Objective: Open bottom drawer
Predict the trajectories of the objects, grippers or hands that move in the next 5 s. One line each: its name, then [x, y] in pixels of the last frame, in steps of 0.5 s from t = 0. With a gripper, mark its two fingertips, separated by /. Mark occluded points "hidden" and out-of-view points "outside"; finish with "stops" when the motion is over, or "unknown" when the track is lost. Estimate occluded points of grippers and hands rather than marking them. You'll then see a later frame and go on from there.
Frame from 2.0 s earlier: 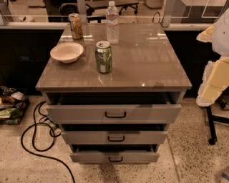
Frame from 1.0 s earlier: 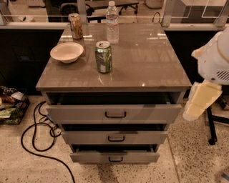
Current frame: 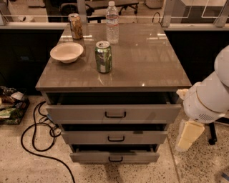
robot gripper: [177, 92]/[181, 149] [174, 97]/[182, 156] [171, 100]/[180, 159] [165, 107]/[173, 164] [154, 120]/[160, 176] [140, 128]/[146, 181] [136, 131]/[141, 182] [131, 135]/[137, 182] [121, 145]/[131, 182] [117, 149]/[127, 182] [118, 153]/[126, 182]

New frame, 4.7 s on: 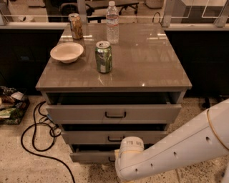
robot gripper: [116, 151]/[125, 182] [119, 154]/[126, 182] [118, 154]/[126, 182] [116, 156]/[122, 182] [115, 157]/[120, 182] [114, 158]/[118, 181] [113, 158]/[116, 180] [114, 159]/[117, 182] [120, 161]/[124, 182] [126, 163]/[130, 182] [126, 160]/[130, 182]

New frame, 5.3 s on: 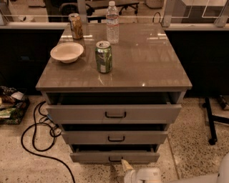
robot gripper: [122, 160]/[127, 182] [120, 159]/[124, 182] [118, 159]/[122, 182] [115, 159]/[119, 182] [112, 160]/[117, 182] [111, 159]/[115, 182] [110, 158]/[114, 182] [111, 158]/[115, 182] [112, 158]/[115, 182] [111, 159]/[114, 182] [112, 160]/[114, 181]

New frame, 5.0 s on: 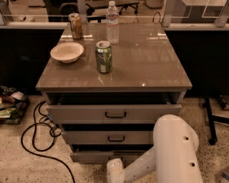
gray bottom drawer: [115, 154] [115, 154] [115, 154] [115, 154] [115, 154] [115, 154] [115, 154] [115, 154] [115, 157] [114, 160] [114, 162]
robot gripper: [112, 160]/[114, 181] [112, 160]/[114, 178] [112, 160]/[114, 175] [113, 160]/[114, 171] [114, 160]/[115, 167] [115, 160]/[115, 165] [115, 160]/[116, 163] [116, 161]/[116, 164] [116, 166]/[116, 169] [115, 172]/[116, 174] [115, 175]/[115, 177]

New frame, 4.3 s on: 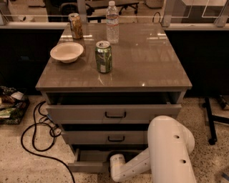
gray bottom drawer: [114, 160] [114, 162] [114, 163] [114, 164] [114, 164] [114, 164] [114, 163] [114, 162] stops
robot gripper: [116, 171]/[116, 173] [115, 174]/[116, 176] [115, 177]/[115, 180] [114, 179]/[115, 182] [114, 179]/[115, 182] [114, 177]/[115, 182] [114, 174]/[115, 182] [114, 171]/[115, 182] [114, 167]/[116, 182] [115, 165]/[116, 182] [115, 164]/[117, 182]

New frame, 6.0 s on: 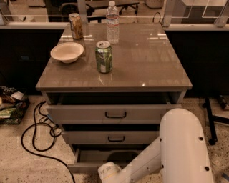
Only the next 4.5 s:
robot gripper: [116, 165]/[117, 181] [119, 164]/[120, 176] [122, 162]/[123, 170] [128, 159]/[128, 165] [137, 152]/[136, 158] [140, 148]/[140, 154] [138, 148]/[138, 154] [139, 150]/[139, 157] [138, 152]/[139, 158] [137, 152]/[138, 158]

